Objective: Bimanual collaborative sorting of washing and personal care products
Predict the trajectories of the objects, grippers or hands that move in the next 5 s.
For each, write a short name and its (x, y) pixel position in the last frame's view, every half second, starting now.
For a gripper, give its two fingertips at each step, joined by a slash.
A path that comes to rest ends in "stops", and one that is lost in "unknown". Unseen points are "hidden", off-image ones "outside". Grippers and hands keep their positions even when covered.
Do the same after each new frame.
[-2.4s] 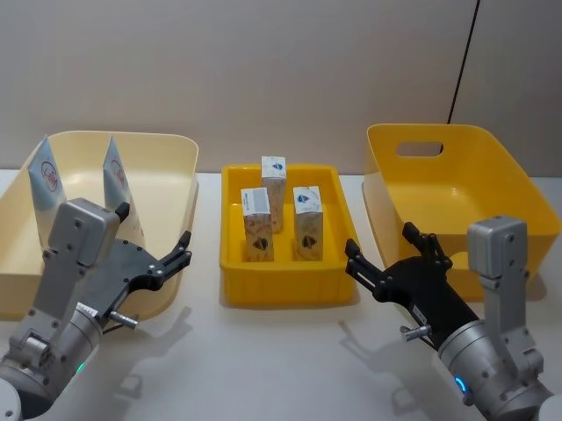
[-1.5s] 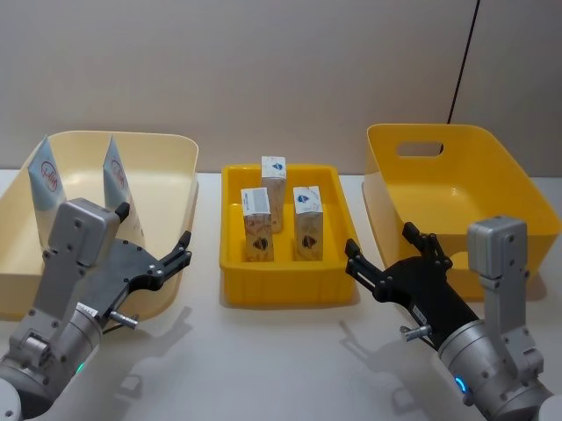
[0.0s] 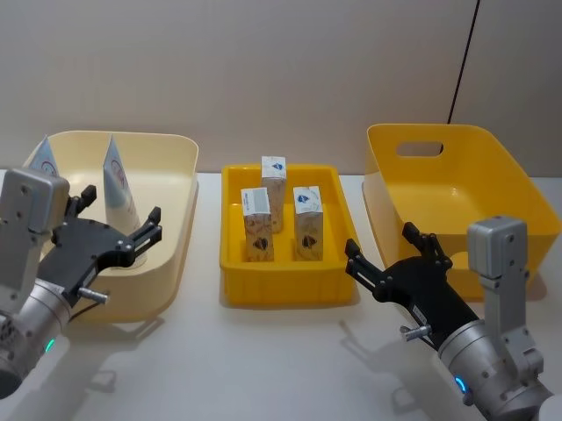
blue and white tube: (123, 206) (123, 206) (123, 206) (123, 206) (123, 206) (123, 206) (123, 206) (120, 205) (121, 202) (128, 178) (138, 134)
robot's left gripper: (87, 184)/(150, 206) (76, 177)/(138, 191) (61, 183)/(122, 191) (62, 189)/(121, 195) (71, 189)/(129, 194) (79, 189)/(136, 193) (87, 188)/(136, 192) (101, 189)/(125, 191) (105, 189)/(122, 191) (116, 166)/(133, 168) (125, 115)/(142, 118)

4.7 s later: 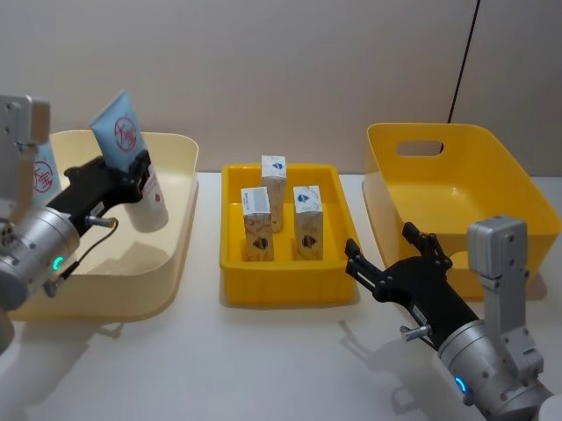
blue and white tube: (133, 163) (141, 115) (184, 112) (245, 148) (266, 159) (274, 164) stops
robot's left gripper: (120, 148)/(137, 151) (132, 96)/(148, 101) (181, 92)/(195, 98) (244, 127)/(257, 136) (267, 138)/(280, 148) (275, 143)/(288, 154) stops
robot's right gripper: (349, 244)/(405, 226) (349, 244)/(405, 226) (349, 244)/(405, 226) (349, 244)/(405, 226) (349, 244)/(405, 226) (344, 240)/(400, 220) (341, 239)/(394, 212) (351, 245)/(398, 210) (335, 217)/(386, 186) (294, 215)/(346, 179) (266, 222)/(317, 182)

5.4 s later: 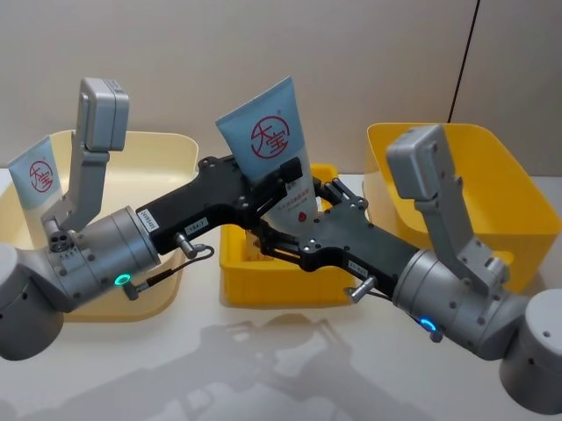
blue and white tube: (277, 166) (277, 166) (276, 166) (276, 167) (276, 167) (276, 168) (306, 159) (359, 144) (420, 125) (471, 125) (496, 130)
robot's left gripper: (279, 145)/(291, 156) (279, 145)/(291, 156) (279, 145)/(291, 156) (279, 145)/(291, 156) (277, 141)/(300, 161) (266, 133)/(308, 169) stops
robot's right gripper: (253, 222)/(304, 181) (238, 217)/(289, 176) (236, 208)/(278, 176) (237, 203)/(271, 177) (238, 201)/(268, 179) (240, 200)/(267, 179) (263, 191)/(292, 171) (318, 170)/(349, 155) (383, 144)/(417, 134) (439, 137)/(475, 131) (475, 143)/(512, 139)

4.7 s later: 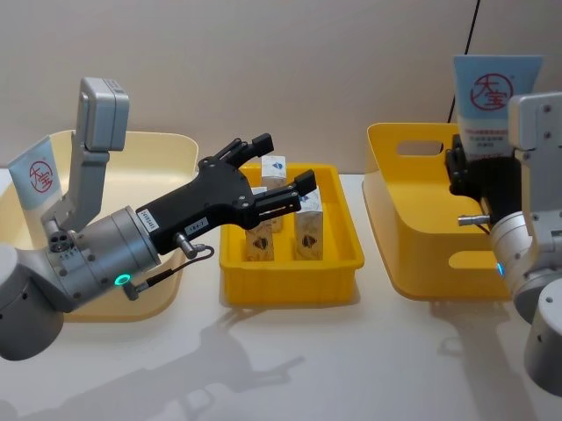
blue and white tube: (491, 125) (499, 134) (508, 142) (506, 163) (501, 188) (457, 212) stops
robot's left gripper: (266, 133)/(308, 169) (266, 133)/(308, 169) (266, 133)/(308, 169) (266, 133)/(308, 169) (266, 133)/(308, 169) (266, 133)/(308, 169) (266, 133)/(308, 169) (266, 133)/(308, 169) (253, 142)/(297, 177) (215, 166)/(264, 198) (175, 184)/(229, 214)
robot's right gripper: (458, 139)/(495, 133) (482, 146)/(519, 142) (486, 155)/(522, 152) (485, 159)/(520, 158) (472, 162)/(534, 159) (470, 163)/(535, 159) (470, 162)/(535, 159) (465, 157)/(530, 153) (453, 153)/(518, 147) (403, 190)/(464, 179) (354, 238)/(410, 221)

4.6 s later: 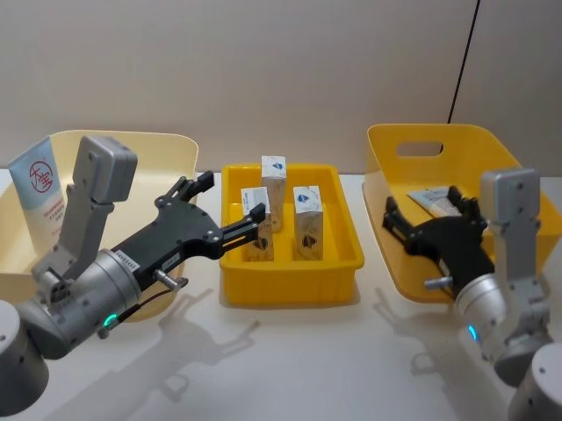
robot's left gripper: (208, 169)/(258, 201) (167, 187)/(221, 217) (127, 200)/(186, 229) (121, 201)/(180, 230) stops
robot's right gripper: (390, 201)/(450, 189) (351, 241)/(407, 224) (349, 244)/(405, 226) (349, 243)/(405, 226) (343, 228)/(399, 211) (331, 204)/(387, 190) (314, 195)/(369, 185) (294, 197)/(348, 186) (283, 203)/(336, 192) (274, 211)/(326, 198) (271, 214)/(318, 202)

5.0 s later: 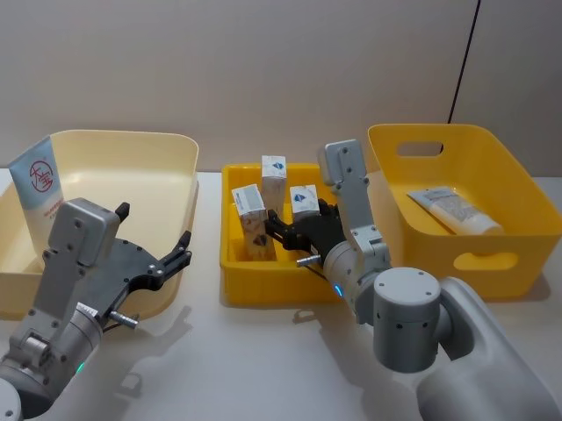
small carton with blue logo: (306, 223) (302, 222) (302, 215) (317, 183) (333, 150) (381, 116) (438, 115) (471, 144) (473, 178) (457, 206) (446, 218)
robot's right gripper: (271, 214)/(318, 202) (280, 212)/(305, 206) (282, 211)/(303, 206) (294, 183)/(316, 177) (313, 135)/(337, 130) (355, 94)/(380, 89) (422, 92)/(448, 89) (459, 122)/(485, 120) (459, 161)/(484, 161) (450, 182)/(474, 182) (436, 187)/(483, 187)

